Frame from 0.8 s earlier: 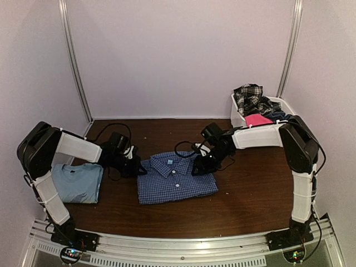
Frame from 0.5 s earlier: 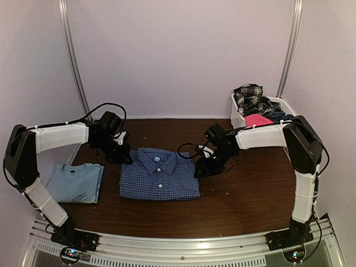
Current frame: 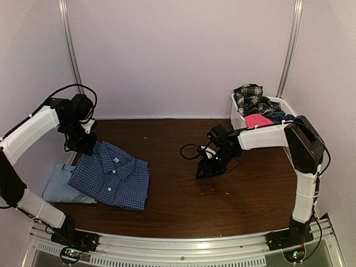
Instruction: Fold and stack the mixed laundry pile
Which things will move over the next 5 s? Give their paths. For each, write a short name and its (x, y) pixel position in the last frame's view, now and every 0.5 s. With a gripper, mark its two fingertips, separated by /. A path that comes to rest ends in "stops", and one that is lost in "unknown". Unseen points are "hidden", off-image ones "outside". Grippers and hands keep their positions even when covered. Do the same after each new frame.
blue checked shirt: (112, 176) (94, 170) (77, 165) (78, 175) (75, 176) (76, 179) (76, 180) (76, 180) (79, 179) (87, 176) (90, 175)
light blue folded T-shirt: (75, 184) (75, 184) (75, 184) (75, 184) (75, 184) (75, 184) (75, 184) (75, 184) (78, 183) (86, 180) (89, 179)
robot's left gripper: (90, 154)/(91, 154) (71, 139)/(71, 139) (62, 137)/(63, 137) (59, 150)/(59, 150) (53, 155)/(53, 155) (41, 139)/(56, 153) (66, 110)/(84, 121) (82, 153)/(101, 154) (76, 181)/(94, 176) (89, 175)/(108, 173) (93, 120)/(112, 117)
robot's right gripper: (197, 178)/(206, 177) (197, 179)/(206, 178) (196, 179)/(205, 178) (197, 178)/(206, 177) (197, 177)/(206, 176) (198, 174)/(208, 173) (204, 155)/(216, 156) (212, 142)/(225, 145) (211, 145)/(223, 149) (211, 146)/(224, 149) (212, 129)/(224, 133)

